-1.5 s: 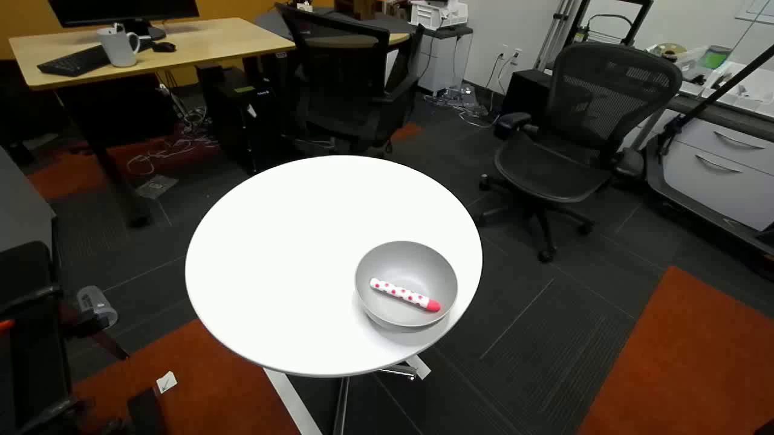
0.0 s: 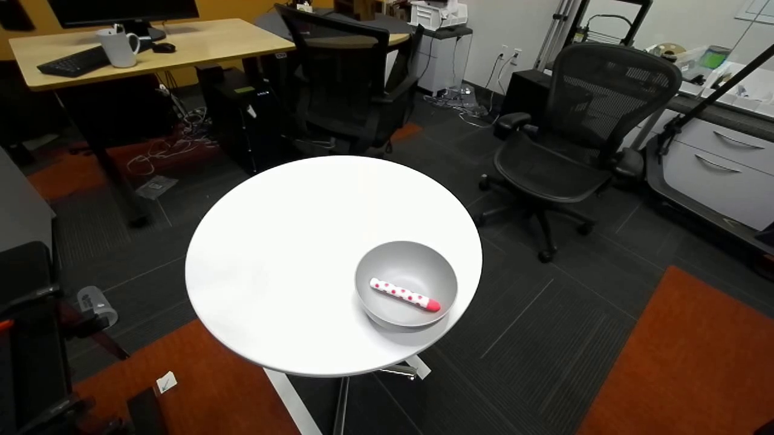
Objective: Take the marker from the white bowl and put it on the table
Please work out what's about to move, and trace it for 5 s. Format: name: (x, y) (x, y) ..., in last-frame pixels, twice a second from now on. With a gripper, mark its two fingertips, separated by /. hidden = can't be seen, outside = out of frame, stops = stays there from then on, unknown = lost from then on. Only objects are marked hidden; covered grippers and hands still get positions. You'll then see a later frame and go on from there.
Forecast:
black robot gripper: outside (172, 110)/(224, 82) (254, 159)/(299, 120) (285, 174)/(332, 141) (296, 190)/(342, 152) (340, 226)/(376, 184) (356, 250)/(387, 209) (371, 272)/(398, 232) (379, 288)/(408, 249) (386, 302)/(414, 263) (388, 312)/(416, 274)

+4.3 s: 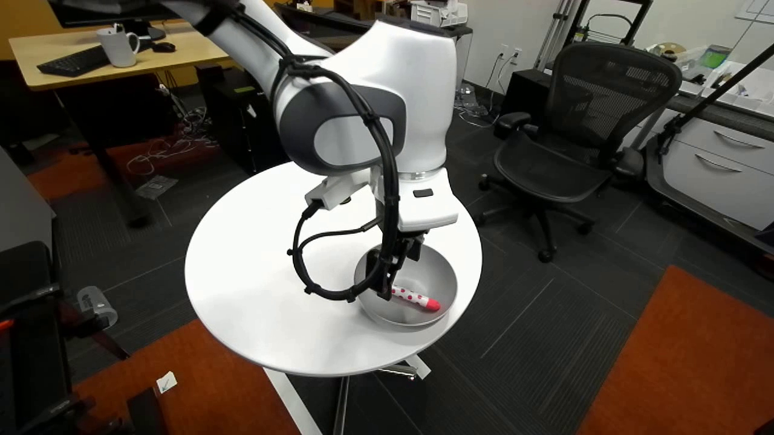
white marker with red dots: (405, 295) (405, 295) (405, 295) (405, 295) (402, 300) (425, 264) (389, 213) (333, 229) (277, 246) (257, 263) (262, 279)
black robot gripper: (385, 298)/(414, 260) (388, 310)/(416, 271) (388, 315)/(415, 278) (396, 309)/(408, 290) (398, 303)/(403, 295) (422, 271)/(427, 260) (387, 220)/(392, 209) (331, 237)/(336, 226) (275, 253)/(281, 242) (256, 270)/(262, 259) (261, 286)/(267, 275)

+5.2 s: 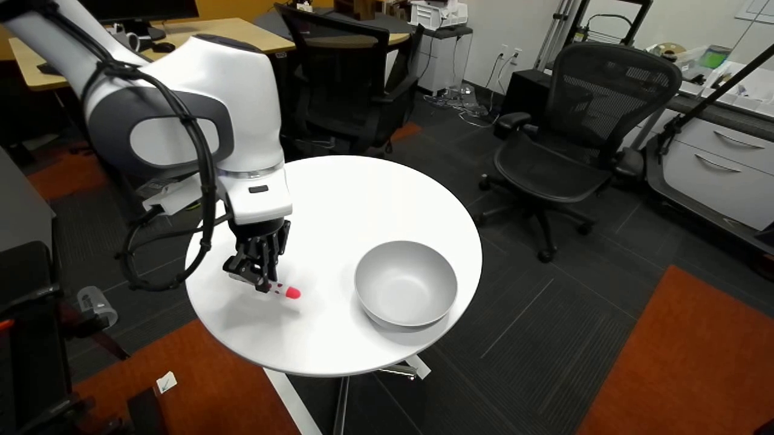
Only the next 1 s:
white marker with red dots: (265, 285) (267, 300) (264, 306)
black robot gripper: (264, 291)/(270, 280) (256, 299)/(278, 272) (264, 291)/(299, 250)

